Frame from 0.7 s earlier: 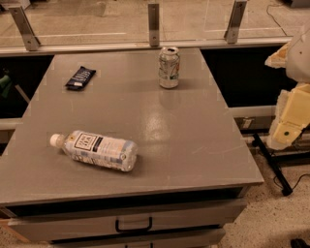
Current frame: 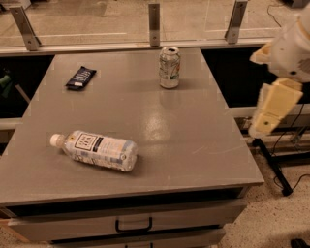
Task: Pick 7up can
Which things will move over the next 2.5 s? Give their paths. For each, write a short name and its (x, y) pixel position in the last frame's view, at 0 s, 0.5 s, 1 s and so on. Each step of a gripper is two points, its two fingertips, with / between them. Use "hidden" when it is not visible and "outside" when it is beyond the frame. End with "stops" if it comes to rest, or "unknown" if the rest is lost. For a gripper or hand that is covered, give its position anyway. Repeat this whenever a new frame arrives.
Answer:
robot gripper: (255, 134)/(252, 59) (211, 104)/(214, 45) (184, 90)/(193, 42) (164, 83)/(177, 45) (159, 77)/(169, 52) (157, 74)/(165, 56)

